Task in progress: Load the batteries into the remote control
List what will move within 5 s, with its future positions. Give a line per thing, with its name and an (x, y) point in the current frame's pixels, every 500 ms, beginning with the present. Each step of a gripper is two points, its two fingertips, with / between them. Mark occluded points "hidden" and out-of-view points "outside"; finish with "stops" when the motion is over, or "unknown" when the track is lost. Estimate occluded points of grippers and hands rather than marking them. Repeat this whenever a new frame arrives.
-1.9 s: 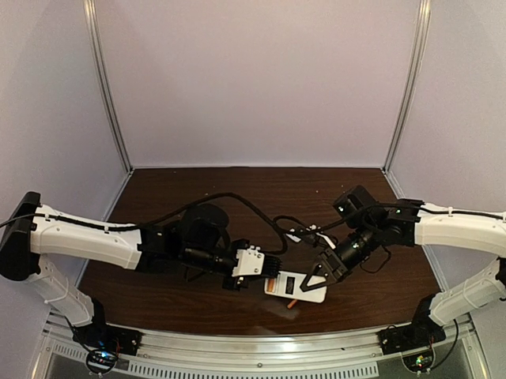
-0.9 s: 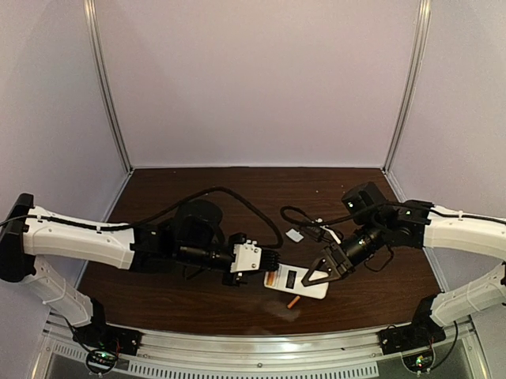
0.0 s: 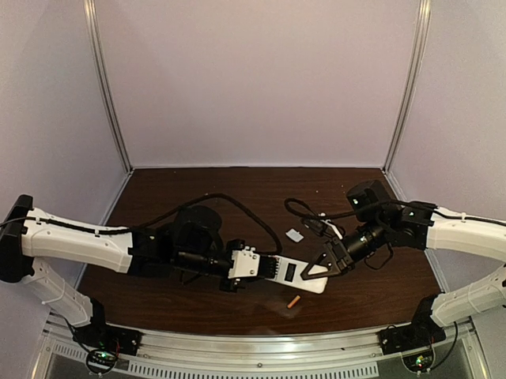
white remote control: (296, 274) (290, 256) (289, 249) (290, 248) (289, 245) (286, 237) (286, 224) (287, 218) (314, 217) (335, 224) (345, 226)
orange battery: (270, 267) (265, 246) (265, 238) (265, 236) (265, 234) (261, 229) (260, 220) (260, 215) (292, 214) (316, 221) (327, 223)
robot's left gripper: (272, 273)/(271, 278) (242, 241)/(247, 271) (253, 235)/(264, 249) (261, 232)/(269, 239) (265, 234)/(269, 237) (255, 229)/(259, 231) (258, 220)/(262, 221) (254, 215)/(266, 217) (250, 226)/(261, 233) (284, 294)/(291, 303) (293, 296)/(300, 304)
robot's right gripper: (302, 276)/(303, 277) (297, 260)/(298, 259) (296, 255)/(297, 254) (296, 254)/(297, 253) (295, 253)/(298, 251) (299, 238)/(306, 235) (292, 229)/(295, 229) (292, 225)/(293, 225) (320, 220)/(322, 221) (341, 229)/(343, 230) (350, 229)/(353, 231)

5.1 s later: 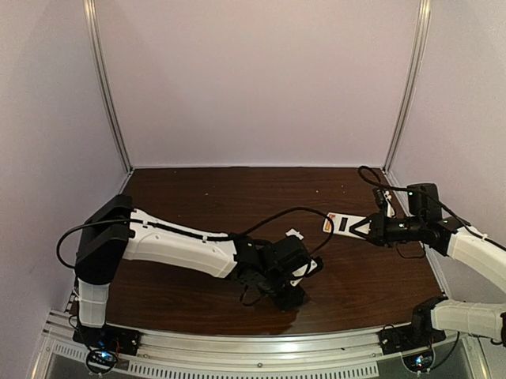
white remote control: (346, 226) (348, 231) (343, 235) (324, 241) (313, 245) (308, 247) (306, 249) (304, 251) (304, 254) stops
orange battery: (328, 223) (330, 228) (325, 231) (303, 235) (291, 239) (285, 242) (283, 244) (281, 246) (282, 249) stops
robot's left gripper: (294, 296)/(300, 304) (291, 301)/(294, 305) (277, 296)/(279, 297) (282, 253)/(284, 254) (281, 250)/(284, 251) (280, 251)/(282, 251) (280, 248)/(283, 249) (282, 247)/(284, 248) (283, 252)/(285, 252) stops
robot's right gripper: (350, 229)/(353, 231) (352, 234)/(355, 236) (348, 238)/(350, 240) (328, 244)/(329, 246) (317, 248)/(318, 250) (311, 253)/(312, 254) (309, 253)/(311, 255) (308, 255)/(309, 258) (309, 258)/(310, 260) stops

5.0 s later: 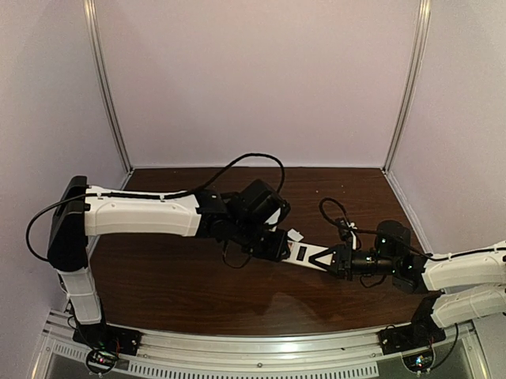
white remote control: (305, 255) (305, 257) (302, 263) (294, 266) (290, 270) (286, 273) (285, 274) (285, 277) stops
orange battery: (282, 250) (282, 252) (278, 260) (267, 265) (262, 271) (259, 274) (258, 275) stops
orange battery: (285, 251) (283, 255) (280, 264) (271, 270) (267, 273) (264, 275) stops
robot's left gripper: (281, 253)/(288, 254) (272, 234)/(293, 241) (249, 225)/(265, 257) (262, 245)/(266, 283) (266, 253)/(268, 289) (269, 260)/(270, 290) (270, 255)/(271, 290) (266, 255)/(264, 289) (265, 265)/(263, 293) (265, 272)/(263, 291) (267, 270)/(265, 287)
robot's right gripper: (309, 260)/(310, 262) (309, 261)/(310, 263) (308, 268)/(308, 270) (300, 271)/(300, 273) (296, 276)/(296, 278) (294, 279)/(294, 281) (293, 280)/(293, 281) stops

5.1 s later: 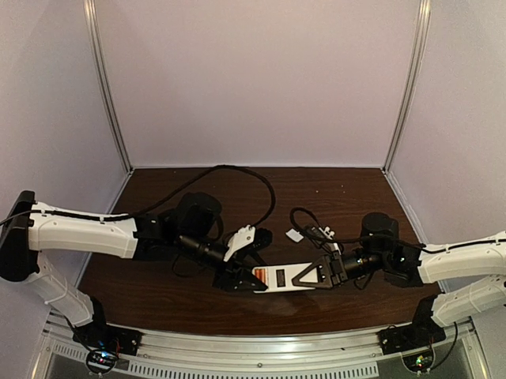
robot's left gripper: (267, 270)/(266, 287) (270, 269)/(268, 286) (270, 269)/(268, 290) (270, 266)/(267, 291) (269, 267)/(265, 296) (268, 271)/(264, 293) (267, 268)/(264, 286) (267, 267)/(264, 287) (267, 270)/(265, 284) (266, 271)/(265, 279) (267, 266)/(267, 273)

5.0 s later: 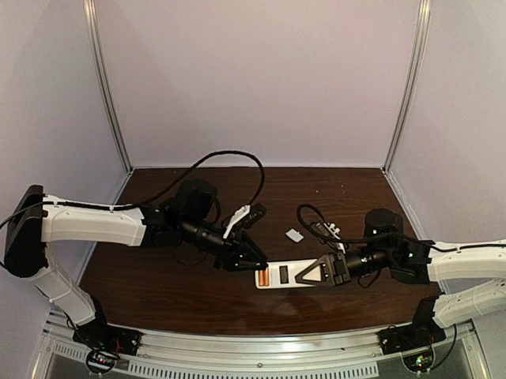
white remote control: (288, 274) (299, 260) (326, 232) (339, 239) (342, 246) (343, 248) (344, 249) (345, 250) (343, 250) (327, 253) (305, 263)
orange battery: (261, 276) (273, 260) (305, 229) (318, 236) (323, 243) (324, 245) (325, 247) (326, 249) (324, 249) (305, 251) (282, 263)
orange battery: (266, 276) (278, 260) (309, 229) (322, 237) (327, 244) (328, 246) (328, 247) (329, 249) (327, 249) (309, 252) (286, 263)
white battery cover: (294, 235) (294, 235) (294, 235) (294, 235) (294, 235) (295, 235) (295, 234) (294, 231) (281, 237) (236, 271) (218, 276)
robot's left gripper: (265, 260)/(266, 266) (258, 240)/(262, 257) (261, 211)/(267, 232) (285, 224)/(284, 238) (297, 230)/(295, 242) (295, 237)/(294, 244) (292, 236)/(291, 241) (293, 233)/(293, 235) (279, 245)/(279, 245) (233, 277)/(233, 277) (225, 244)/(231, 276)
robot's right gripper: (296, 280)/(296, 280) (298, 272)/(299, 272) (331, 236)/(333, 238) (343, 244)/(345, 245) (347, 249)/(349, 251) (348, 250)/(350, 252) (349, 252)/(351, 254) (350, 254)/(352, 256) (349, 253)/(351, 254) (330, 257)/(331, 259) (309, 264)/(311, 266)

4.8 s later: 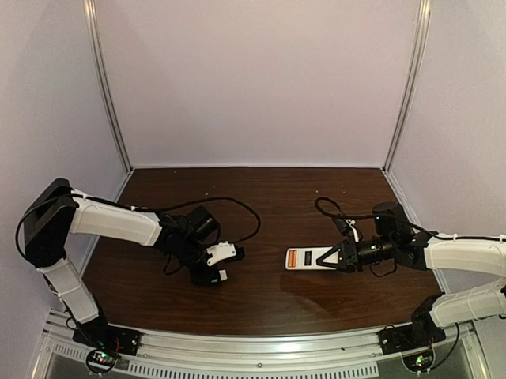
white remote control: (312, 258) (297, 268) (291, 269) (283, 279) (276, 294) (275, 299) stops
orange battery: (290, 258) (273, 269) (268, 270) (261, 280) (255, 294) (255, 302) (253, 294) stops
orange battery: (294, 258) (278, 269) (272, 270) (265, 280) (259, 294) (259, 301) (256, 294) stops
white battery cover: (219, 276) (217, 276) (217, 276) (217, 276) (217, 276) (217, 276) (217, 276) (217, 276) (222, 273) (256, 237) (259, 214)
robot's left gripper: (217, 275)/(220, 285) (253, 238)/(257, 276) (287, 252)/(287, 287) (286, 264)/(286, 285) (273, 293)/(272, 311) (275, 287)/(277, 311) (240, 253)/(247, 272) (210, 273)/(216, 287) (218, 279)/(219, 281) (249, 250)/(249, 250) (252, 211)/(252, 211)
robot's right gripper: (317, 262)/(319, 263) (302, 271)/(304, 272) (296, 274)/(297, 276) (294, 272)/(297, 276) (325, 239)/(334, 248) (331, 242)/(341, 251) (332, 242)/(340, 250) (331, 242)/(338, 249) (331, 243)/(338, 248) (322, 229)/(325, 231) (310, 201)/(301, 193)

